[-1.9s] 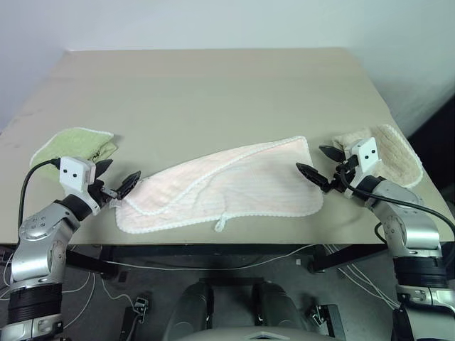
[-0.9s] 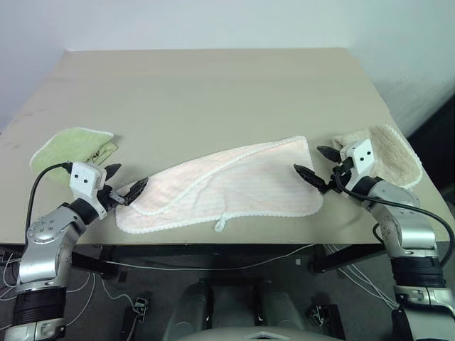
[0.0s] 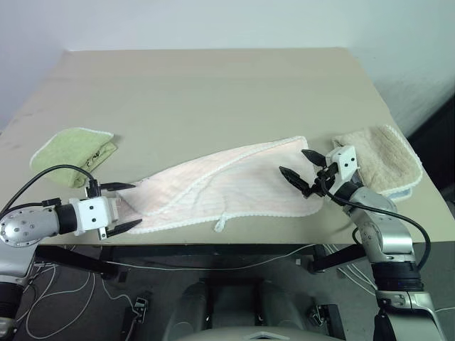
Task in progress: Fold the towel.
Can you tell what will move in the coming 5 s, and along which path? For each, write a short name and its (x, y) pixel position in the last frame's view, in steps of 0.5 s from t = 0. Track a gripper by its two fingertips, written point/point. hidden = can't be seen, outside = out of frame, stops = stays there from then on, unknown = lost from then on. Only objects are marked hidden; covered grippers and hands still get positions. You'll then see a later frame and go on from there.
pink towel: (229, 187) (229, 187) (229, 187) (228, 186) (228, 186) (222, 163) (214, 135) (212, 117) (217, 170) (216, 184) (212, 175)
left gripper: (136, 186)/(142, 220) (144, 187)/(144, 212) (151, 188)/(146, 205) (142, 184)/(144, 188) (138, 187)/(141, 190) (125, 155)/(128, 158) (110, 113)/(113, 116) (102, 96)/(104, 99) (115, 181)/(116, 184) (116, 202)/(117, 205) (119, 168)/(122, 170)
right gripper: (301, 150)/(279, 167) (304, 146)/(282, 162) (308, 141)/(284, 157) (306, 125)/(287, 151) (303, 126)/(291, 151) (309, 107)/(302, 125) (317, 82)/(314, 92) (331, 74)/(331, 79) (335, 163)/(334, 169) (335, 187)/(333, 193) (317, 154)/(315, 159)

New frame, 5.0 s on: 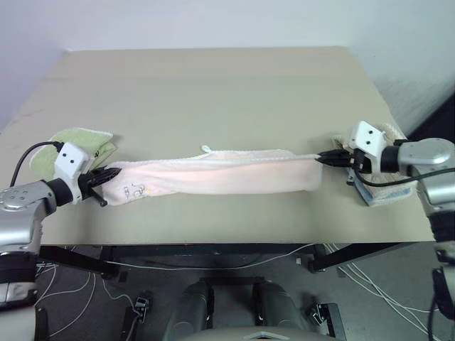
pink towel: (212, 175) (213, 170) (211, 170) (211, 170) (211, 170) (211, 170) (211, 170) (234, 169) (224, 170) (211, 171) (209, 171)
left gripper: (119, 168)/(122, 170) (127, 163)/(131, 165) (109, 156)/(134, 170) (126, 162)/(148, 179) (159, 173)/(177, 193) (180, 180)/(196, 201) (183, 179)/(199, 200) (187, 180)/(202, 202) (191, 181)/(207, 202) (194, 184)/(211, 204) (196, 185)/(213, 205)
right gripper: (317, 154)/(315, 159) (305, 145)/(304, 149) (318, 124)/(303, 151) (310, 156)/(297, 166) (299, 177)/(292, 175) (299, 185)/(293, 164) (299, 177)/(297, 168) (326, 166)/(324, 162) (289, 165)/(287, 164) (247, 172)/(245, 174) (234, 178)/(232, 180)

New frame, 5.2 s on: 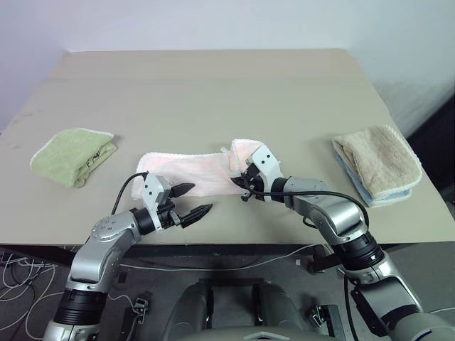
pink towel: (208, 171) (208, 171) (208, 171) (208, 172) (208, 173) (208, 173) (208, 172) (205, 171) (191, 166) (178, 157) (200, 168)
left gripper: (196, 185)/(213, 205) (196, 185)/(214, 205) (193, 188)/(212, 207) (185, 190)/(205, 206) (167, 194)/(189, 200) (158, 192)/(169, 185) (155, 184)/(158, 176) (145, 177)/(147, 173) (127, 162)/(129, 158) (140, 129)/(142, 128) (219, 165)/(221, 167)
right gripper: (232, 177)/(230, 179) (234, 170)/(222, 186) (235, 157)/(230, 167) (231, 157)/(229, 160) (228, 162)/(227, 164) (237, 147)/(235, 150) (244, 150)/(242, 152) (252, 157)/(250, 159) (256, 157)/(254, 159) (260, 154)/(258, 156) (264, 153)/(262, 155)

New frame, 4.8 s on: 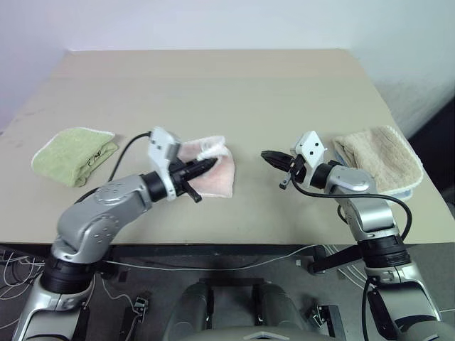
pink towel: (199, 166) (201, 170) (201, 170) (201, 170) (202, 173) (202, 173) (202, 173) (204, 173) (210, 173) (213, 171) (188, 146)
left gripper: (215, 158)/(218, 160) (225, 176)/(227, 178) (198, 163)/(201, 164) (172, 149)/(175, 151) (183, 161)/(186, 163) (176, 166)/(179, 166) (163, 172)/(165, 167) (164, 178)/(170, 165) (182, 186)/(191, 169) (193, 185)/(197, 178) (168, 146)/(170, 142)
right gripper: (262, 152)/(261, 154) (266, 154)/(264, 156) (239, 145)/(236, 147) (211, 136)/(209, 139) (210, 163)/(207, 165) (222, 162)/(220, 164) (240, 151)/(238, 154) (244, 149)/(242, 152) (245, 149)/(244, 151) (246, 147)/(244, 150) (255, 141)/(253, 144)

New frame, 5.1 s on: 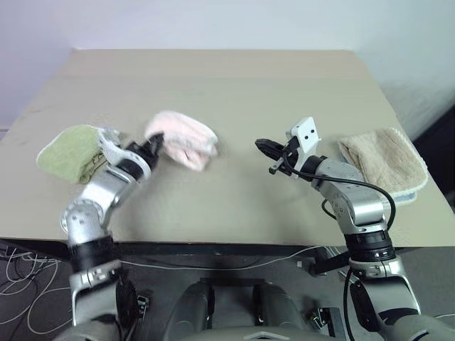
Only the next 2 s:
pink towel: (182, 139) (60, 99) (57, 146) (54, 146) (53, 146)
left gripper: (161, 136)/(164, 133) (40, 105)/(40, 101) (56, 171)/(56, 166) (90, 172)/(95, 155) (139, 163)/(159, 152)
right gripper: (257, 140)/(255, 142) (257, 143)/(256, 146) (256, 144)/(254, 147) (250, 150)/(249, 152) (252, 153)/(250, 156)

